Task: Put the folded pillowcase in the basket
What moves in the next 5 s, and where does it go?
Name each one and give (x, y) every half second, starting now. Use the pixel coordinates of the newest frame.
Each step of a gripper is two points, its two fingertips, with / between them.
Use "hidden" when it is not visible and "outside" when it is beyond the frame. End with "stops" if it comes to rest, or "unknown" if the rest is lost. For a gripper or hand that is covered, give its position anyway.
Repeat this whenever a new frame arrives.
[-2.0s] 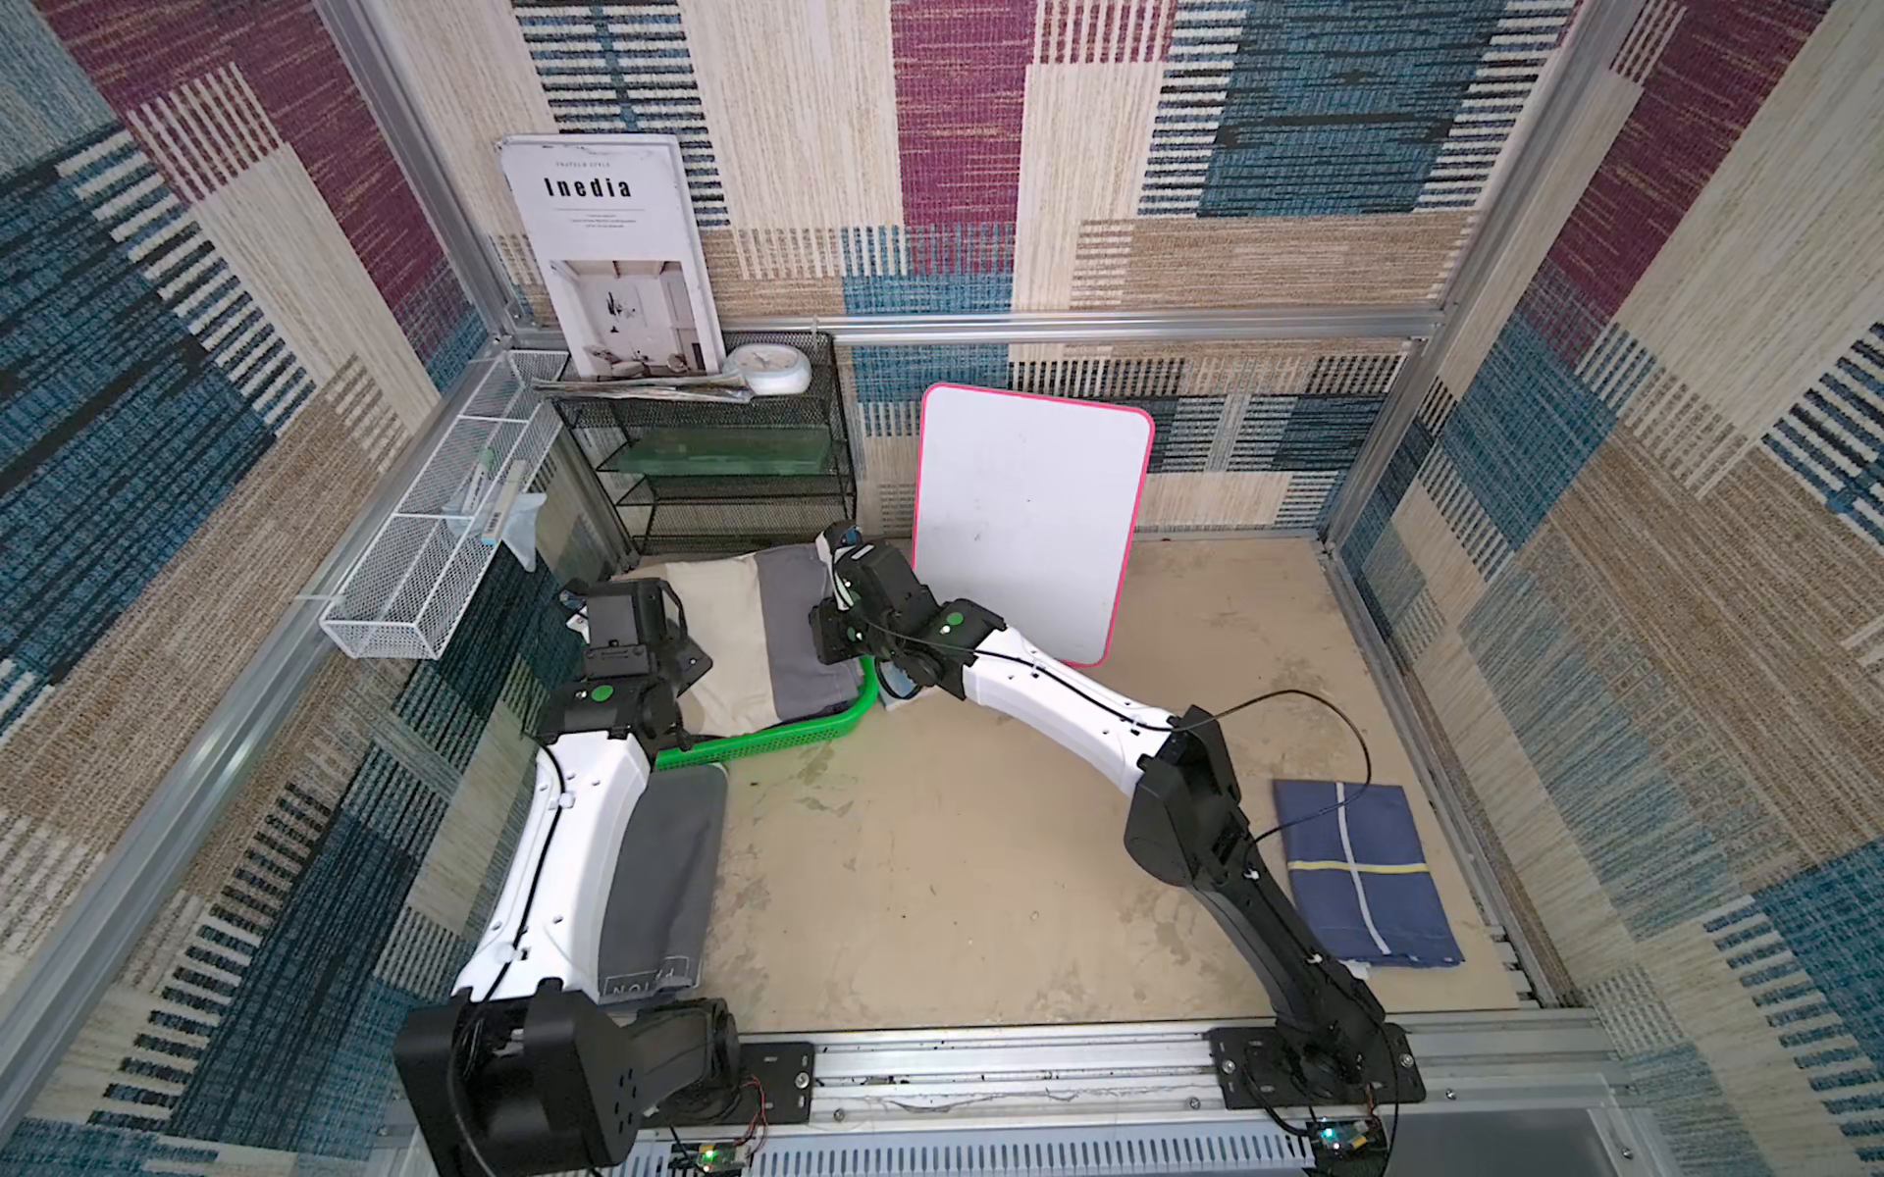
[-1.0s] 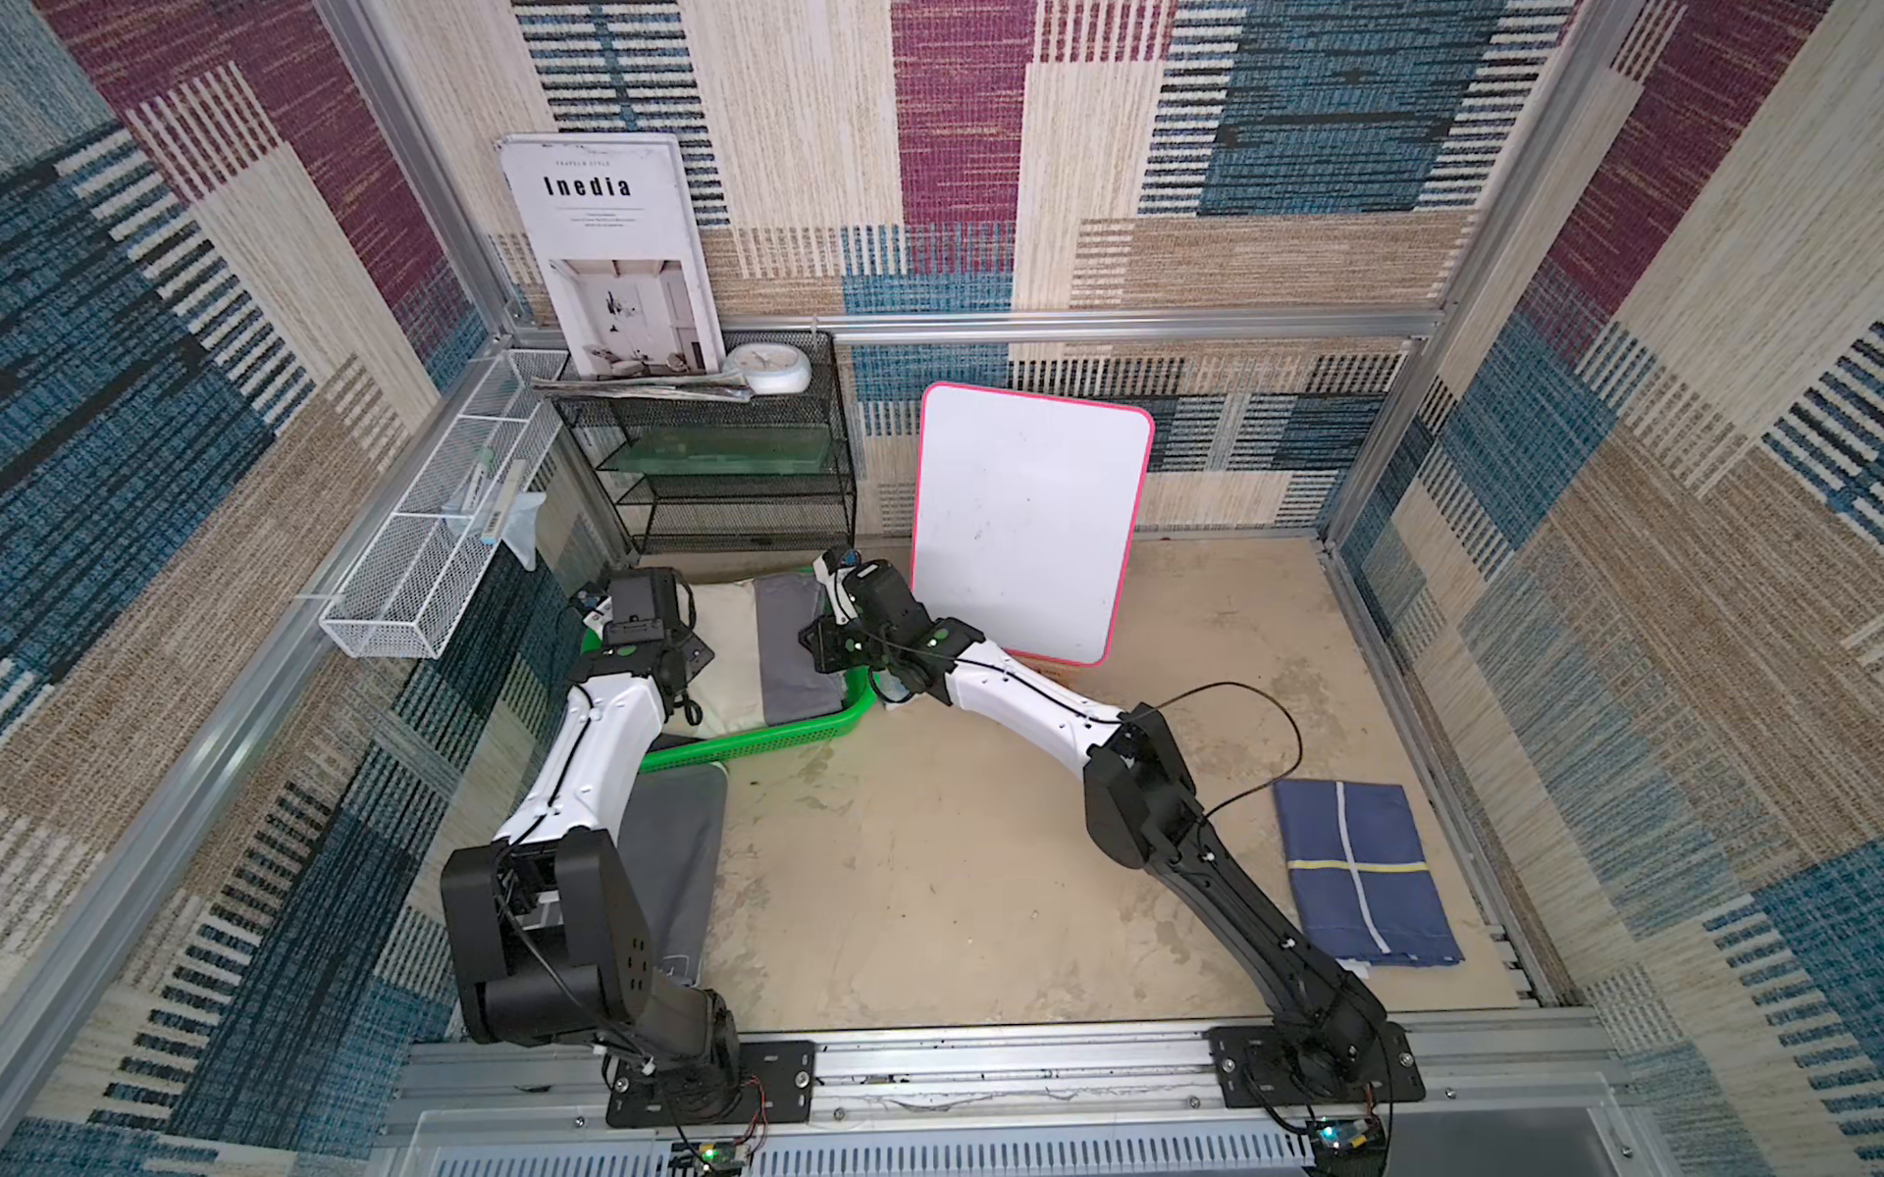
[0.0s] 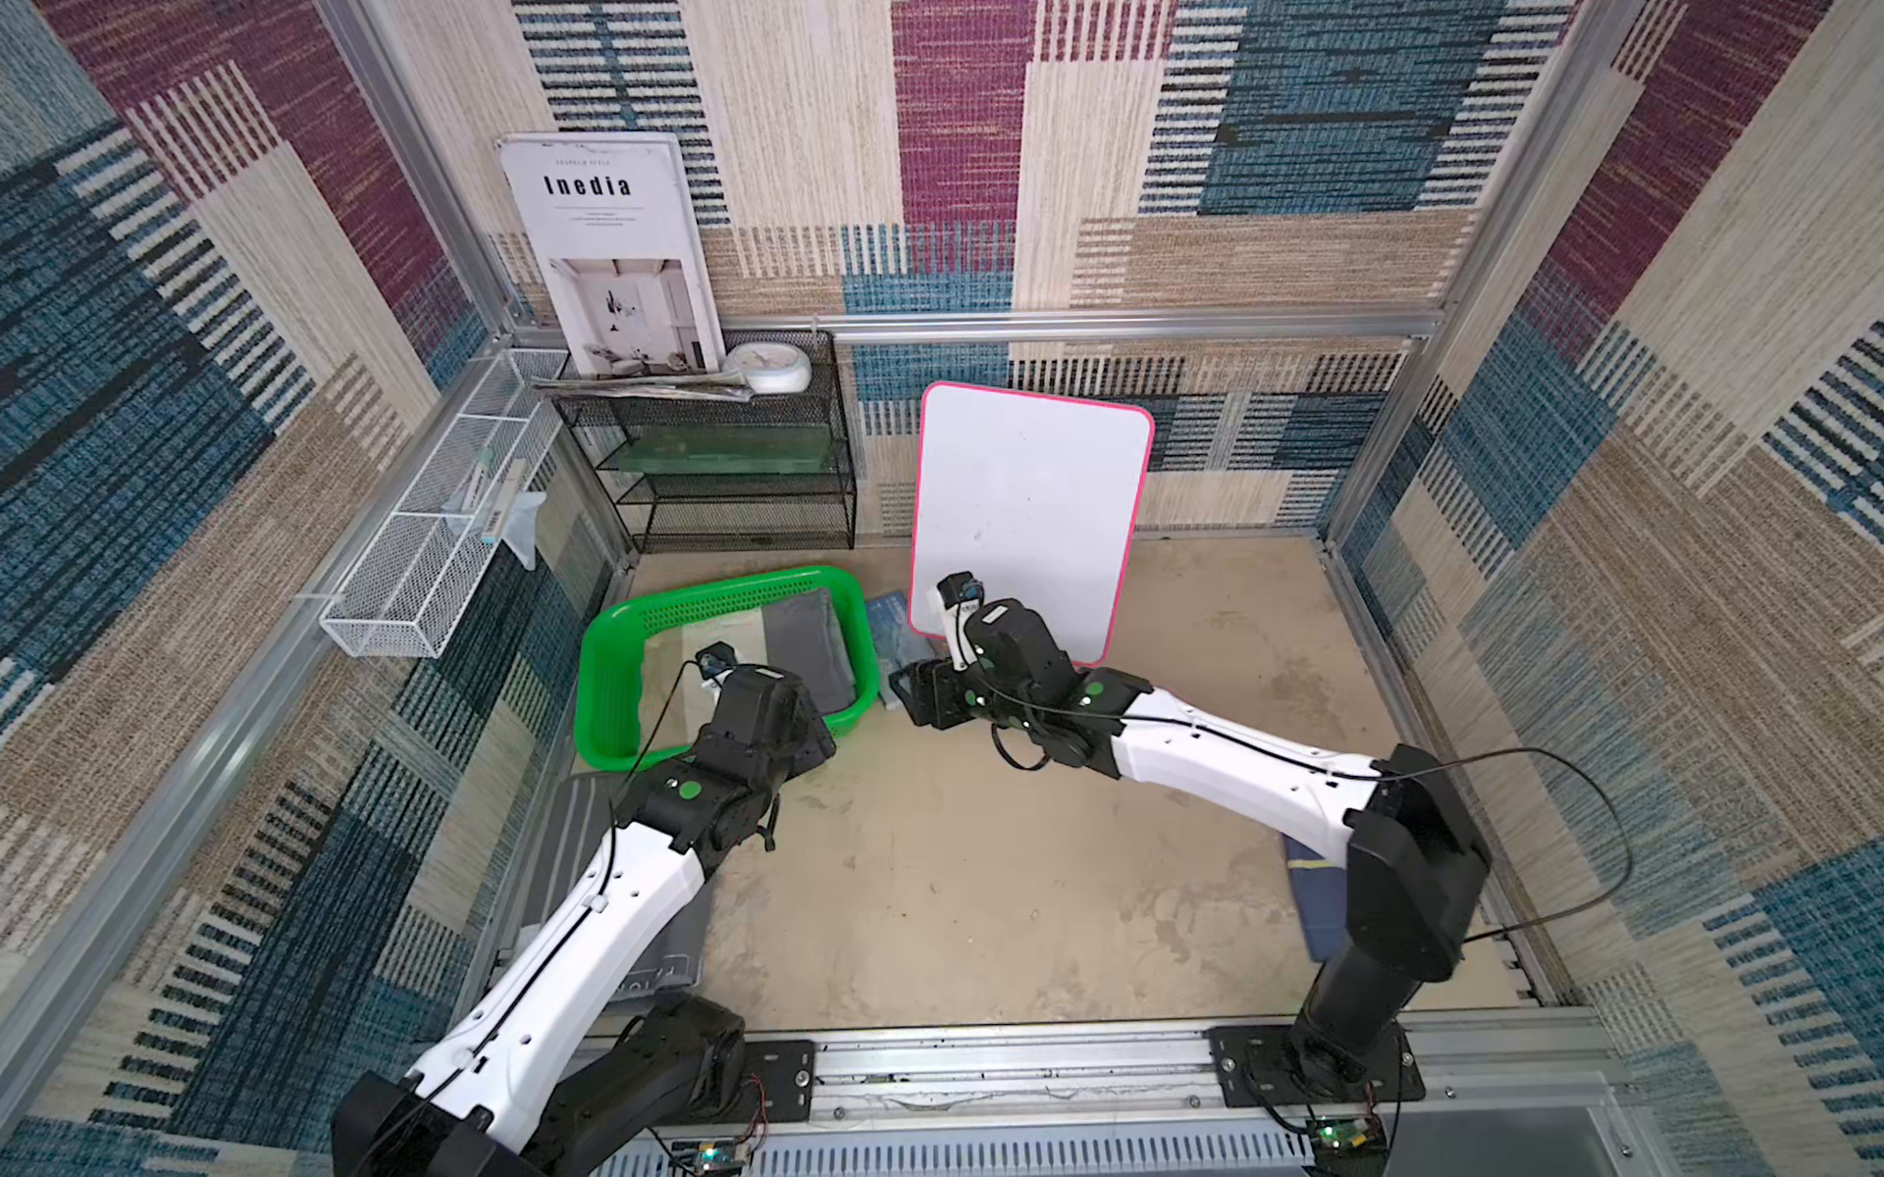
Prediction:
grey striped pillowcase: (624, 883) (624, 883) (624, 883) (648, 878) (671, 874) (731, 878) (792, 882) (806, 885) (816, 886) (818, 886) (854, 870)
robot's left gripper: (753, 744)/(812, 714) (726, 833)/(788, 801) (684, 869)/(736, 824) (672, 895)/(714, 841) (724, 869)/(767, 822) (838, 876)/(890, 843) (810, 887)/(871, 859) (855, 913)/(916, 893) (985, 855)/(1045, 843) (808, 907)/(876, 889) (830, 918)/(895, 902)
robot's right gripper: (889, 682)/(937, 668) (1009, 785)/(1058, 776) (1055, 795)/(1105, 785) (1073, 806)/(1125, 797) (1079, 795)/(1132, 787) (1072, 790)/(1128, 785) (1051, 806)/(1105, 800) (1049, 813)/(1102, 808) (1072, 811)/(1126, 813) (1063, 822)/(1118, 822) (1049, 828)/(1104, 826)

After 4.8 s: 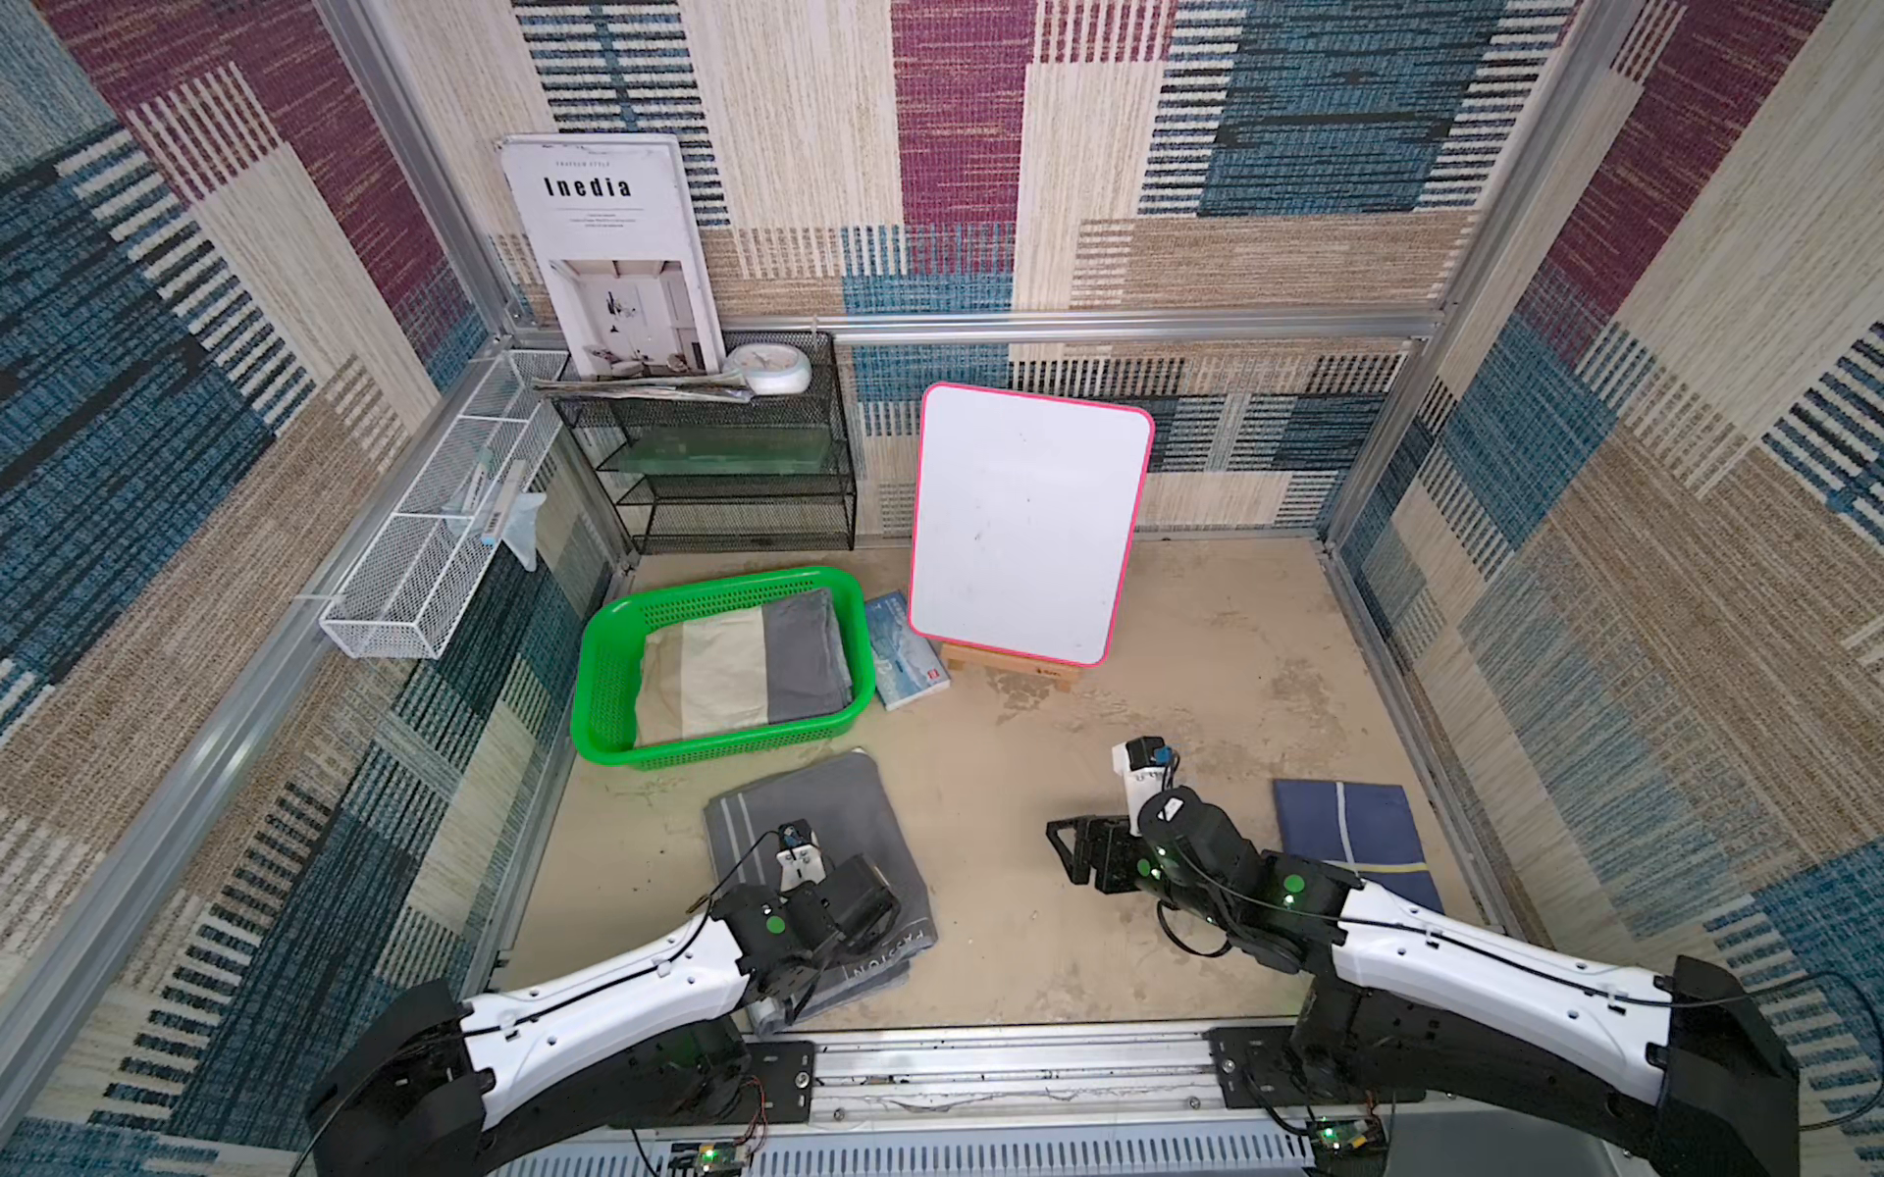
grey striped pillowcase: (818, 886) (907, 847) (913, 846) (920, 845) (933, 848) (948, 852) (951, 853) (949, 859) (942, 858) (896, 782) (812, 690)
robot's left gripper: (798, 937)/(863, 918) (931, 893)/(993, 880) (861, 845)/(926, 825) (783, 857)/(849, 831) (820, 876)/(876, 863) (846, 916)/(911, 904) (802, 865)/(867, 842) (855, 843)/(880, 835) (857, 858)/(861, 857) (827, 773)/(832, 772) (749, 666)/(754, 663)
robot's right gripper: (1049, 828)/(1103, 826) (1058, 823)/(1114, 825) (1034, 839)/(1088, 840) (1002, 885)/(1051, 880) (1014, 877)/(1056, 875) (1024, 815)/(1073, 816) (1040, 850)/(1093, 851) (1022, 852)/(1054, 853) (1021, 846)/(1026, 846) (974, 772)/(979, 772) (879, 673)/(884, 672)

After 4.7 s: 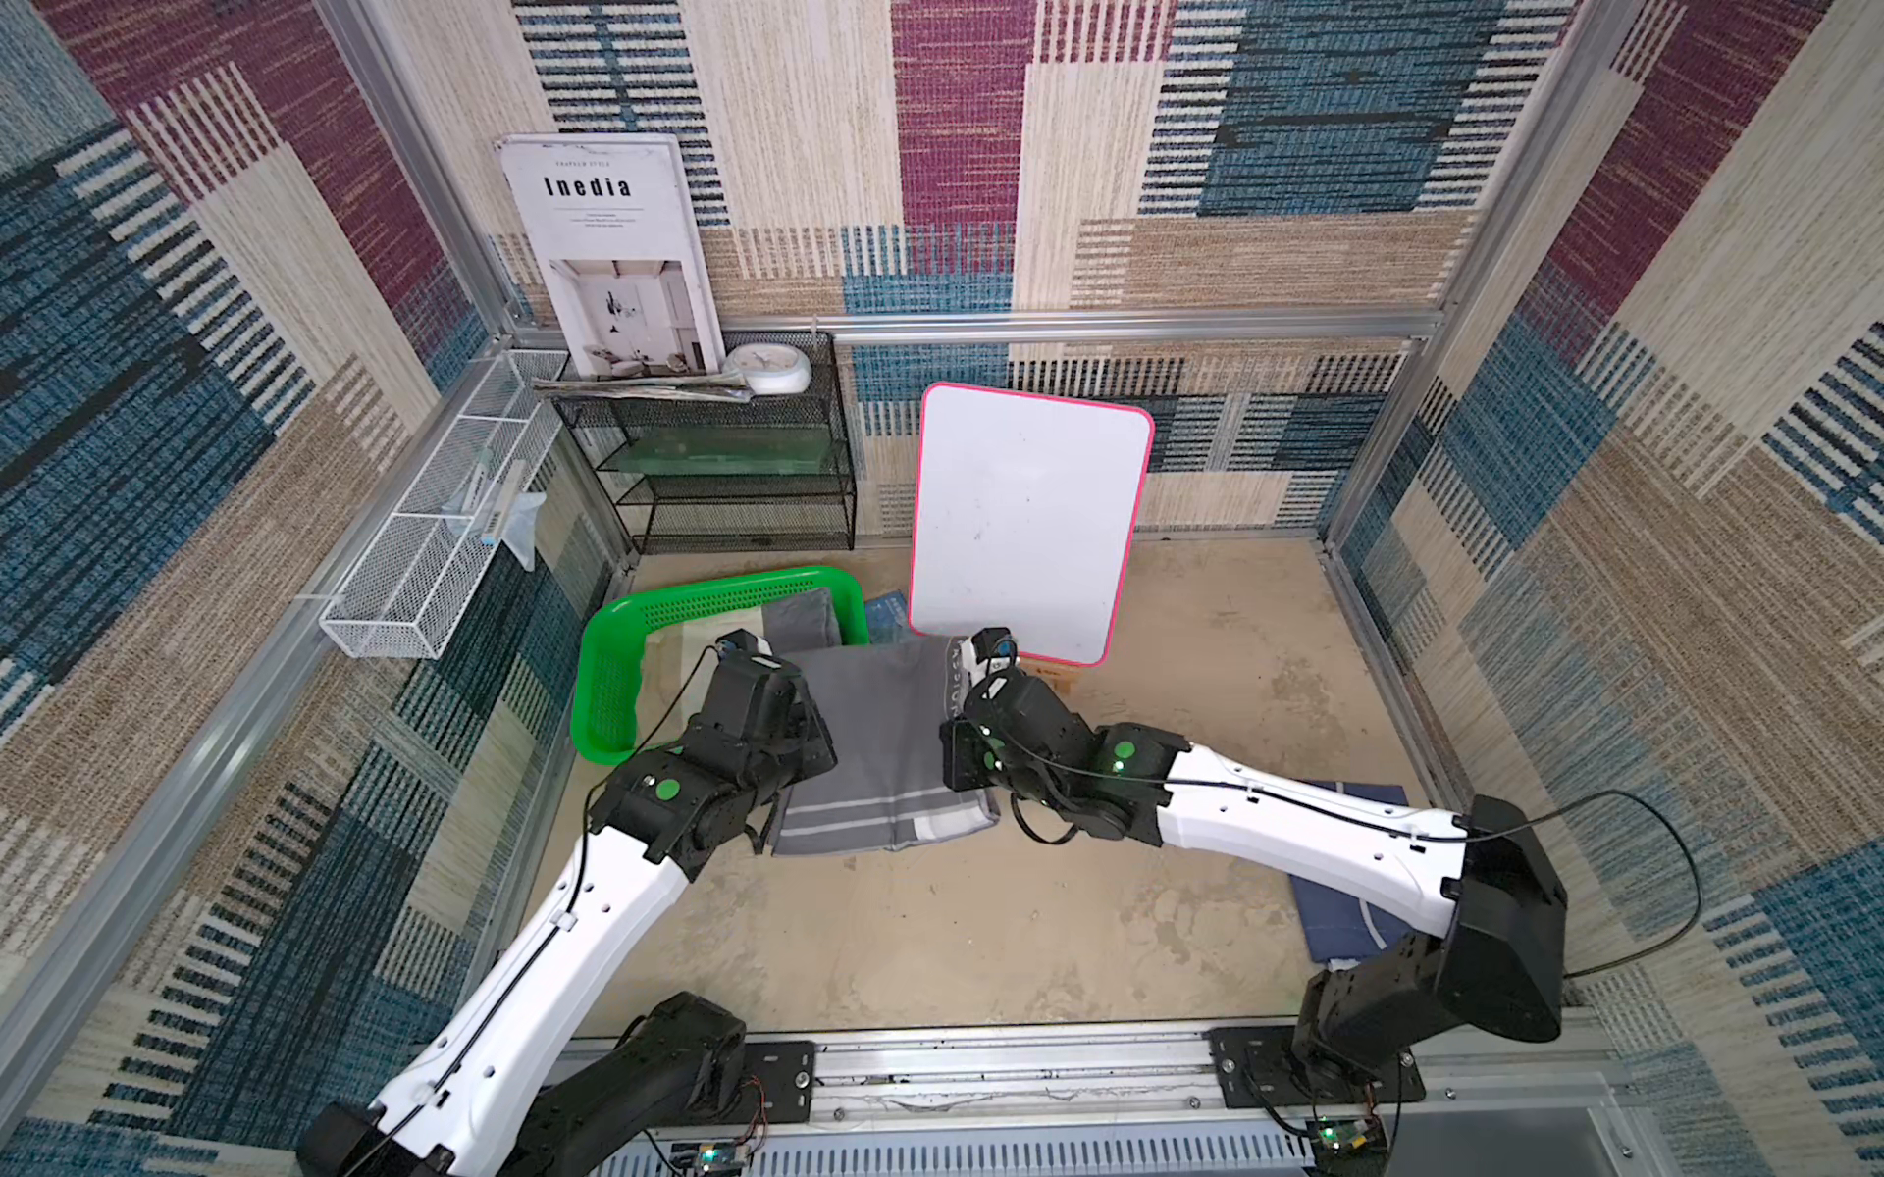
grey striped pillowcase: (874, 744) (780, 662) (733, 637) (736, 647) stops
navy pillowcase with crossed stripes: (1363, 871) (1363, 871) (1363, 871) (1363, 871) (1363, 871) (1363, 871) (1363, 871) (1363, 871) (1363, 871) (1358, 868) (1288, 845)
robot's left gripper: (806, 730)/(811, 728) (715, 650)/(720, 646) (658, 622)/(662, 618) (664, 633)/(668, 629) (649, 635)/(693, 595) (681, 660)/(735, 614) (767, 776)/(836, 741) (803, 863)/(874, 839) (796, 864)/(867, 842) stops
robot's right gripper: (942, 732)/(948, 731) (843, 649)/(849, 647) (786, 614)/(791, 613) (795, 637)/(800, 636) (776, 640)/(818, 630) (828, 637)/(879, 626) (1004, 706)/(1070, 701) (1176, 758)/(1254, 784) (1262, 777)/(1332, 828) (1241, 788)/(1305, 838) (1171, 776)/(1233, 814)

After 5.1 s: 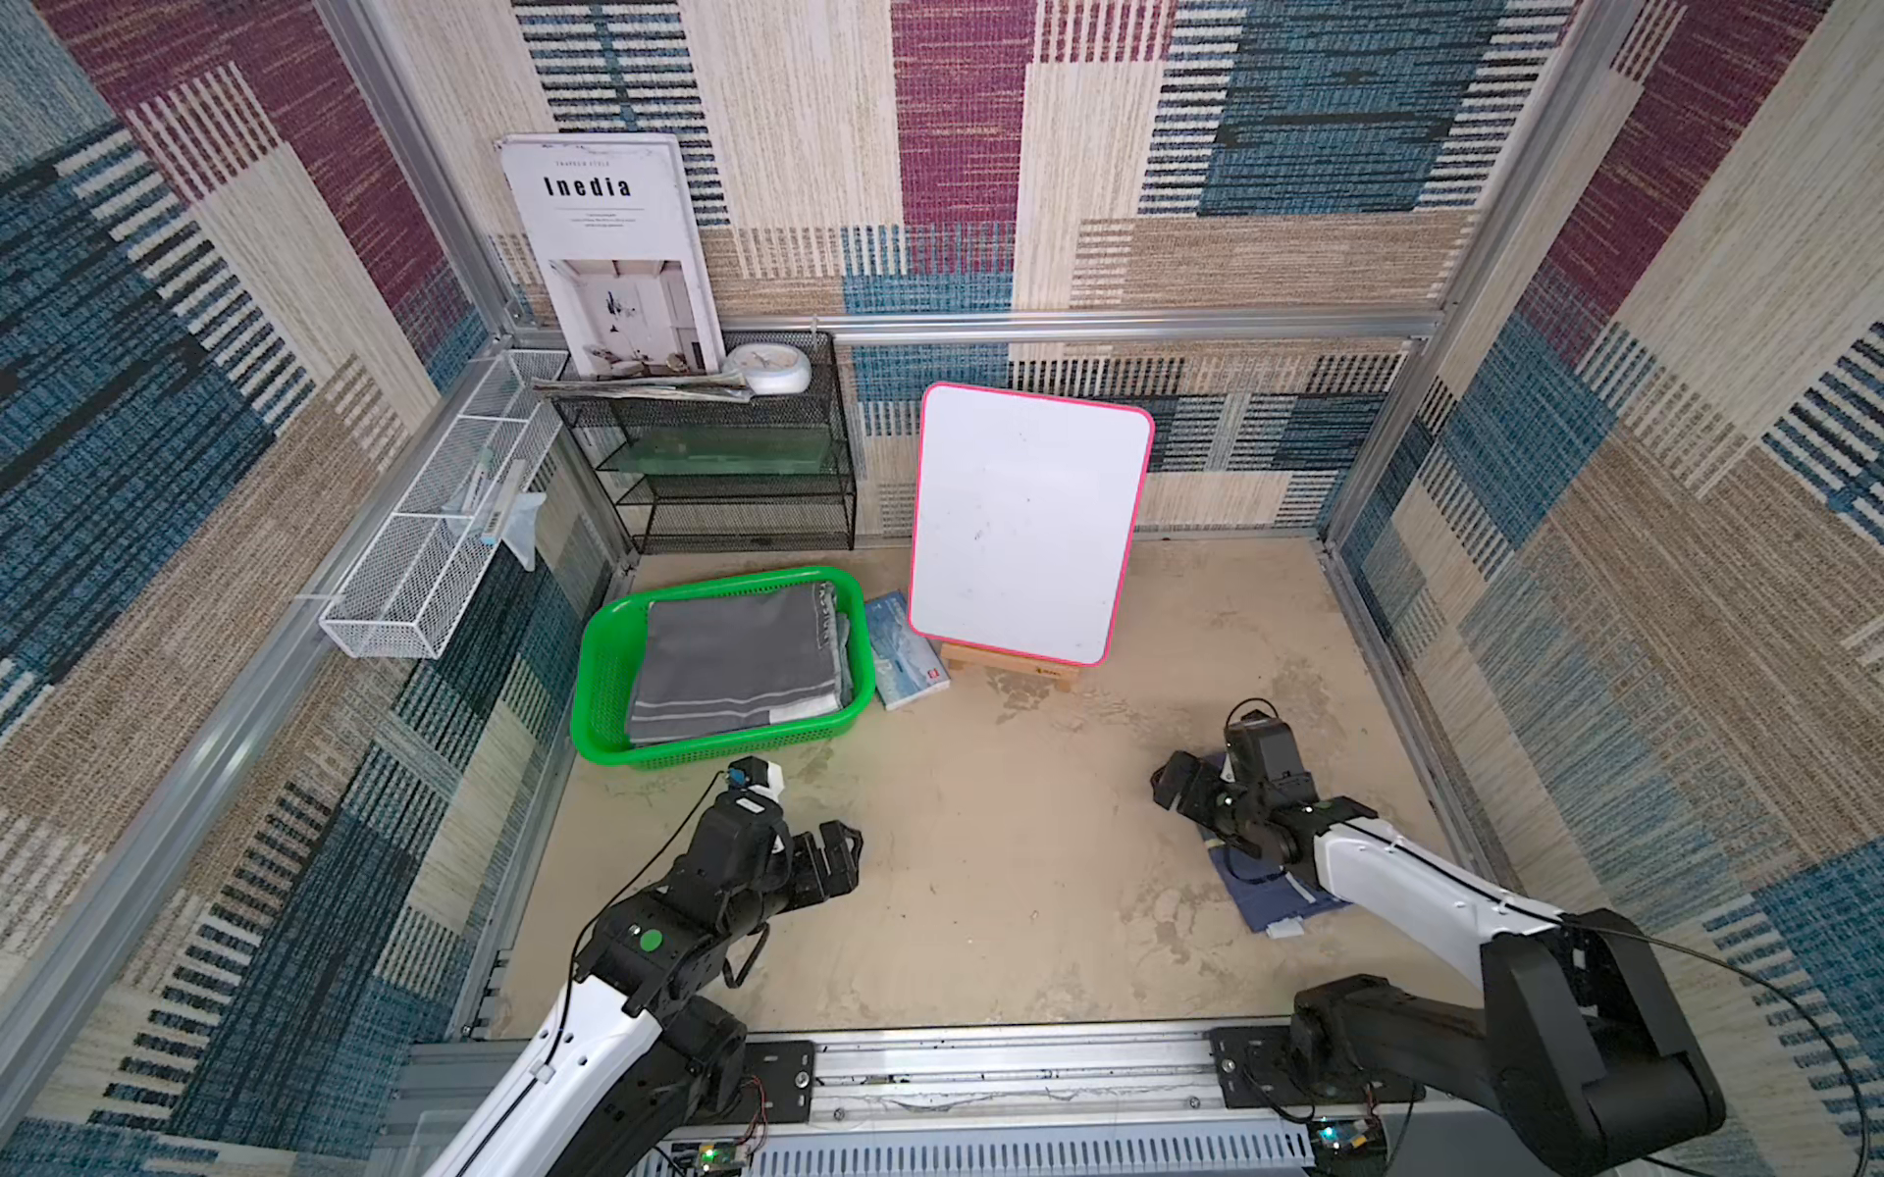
navy pillowcase with crossed stripes: (1278, 842) (1189, 833) (1151, 832) (1016, 830) (988, 843) (986, 842) (981, 847) (977, 850) (976, 850) (968, 852) (944, 823)
robot's left gripper: (787, 859)/(859, 839) (784, 861)/(856, 838) (784, 861)/(857, 837) (782, 863)/(855, 839) (795, 841)/(868, 818) (857, 828)/(922, 825) (887, 862)/(926, 863) (856, 907)/(916, 909) (867, 854)/(917, 848) (889, 864)/(906, 861) (877, 839)/(881, 839)
robot's right gripper: (1153, 780)/(1214, 815) (1071, 791)/(1139, 812) (1095, 793)/(1165, 812) (947, 815)/(1012, 813) (964, 836)/(1033, 827) (1022, 868)/(1081, 865) (1028, 853)/(1075, 852) (1024, 824)/(1081, 822) (1040, 848)/(1090, 849) (1031, 847)/(1048, 848) (1021, 840)/(1025, 840)

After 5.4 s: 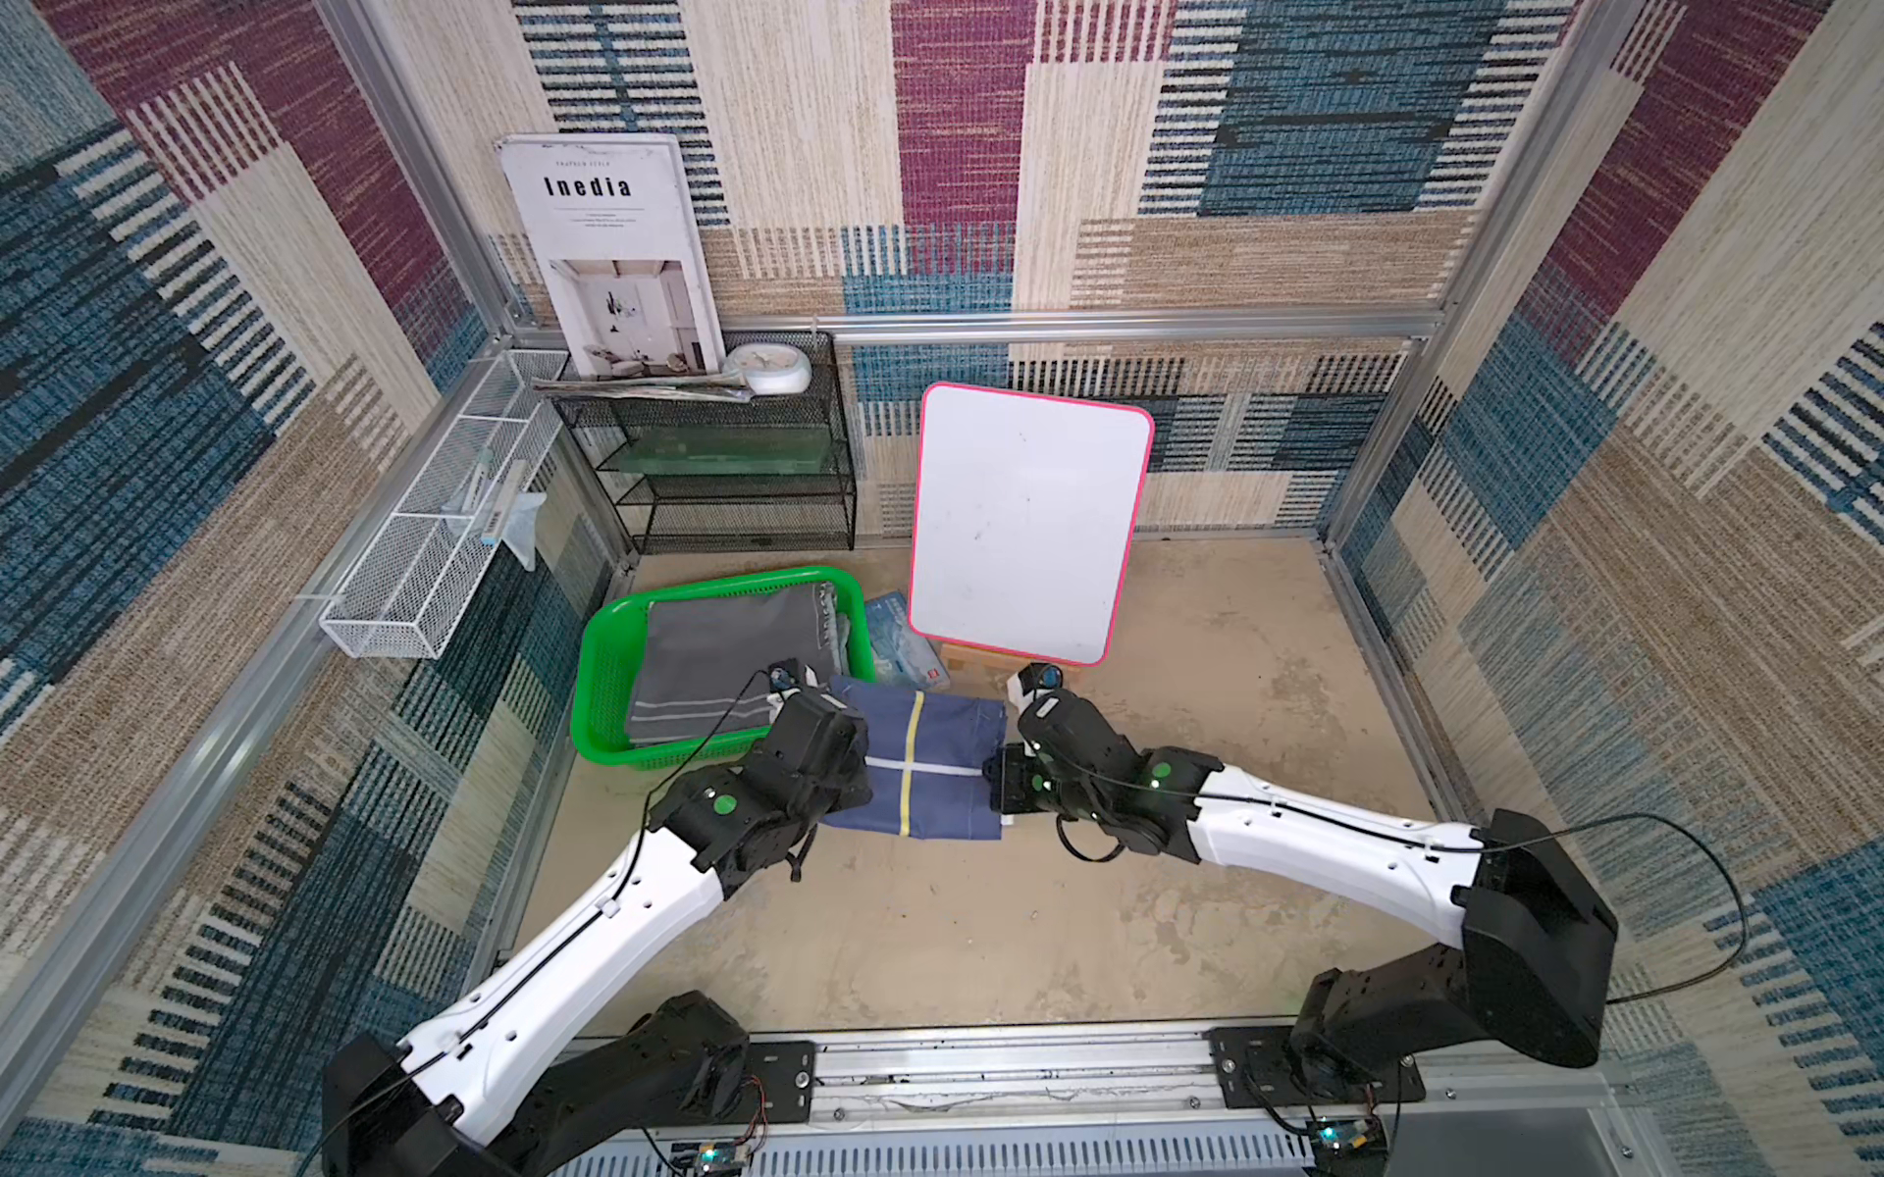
navy pillowcase with crossed stripes: (913, 762) (810, 680) (747, 650) stops
robot's left gripper: (836, 759)/(840, 758) (740, 661)/(744, 659) (680, 651)/(683, 649) (678, 668)/(682, 665) (657, 665)/(693, 633) (671, 698)/(726, 650) (641, 761)/(714, 704) (640, 811)/(719, 764) (671, 783)/(753, 760) (695, 756)/(774, 741) (714, 727)/(791, 724)
robot's right gripper: (984, 769)/(988, 768) (871, 666)/(876, 665) (799, 642)/(802, 641) (794, 655)/(798, 654) (771, 651)/(817, 643) (829, 641)/(887, 627) (991, 647)/(1061, 636) (1150, 719)/(1233, 722) (1220, 739)/(1313, 755) (1255, 723)/(1343, 746) (1229, 715)/(1313, 723)

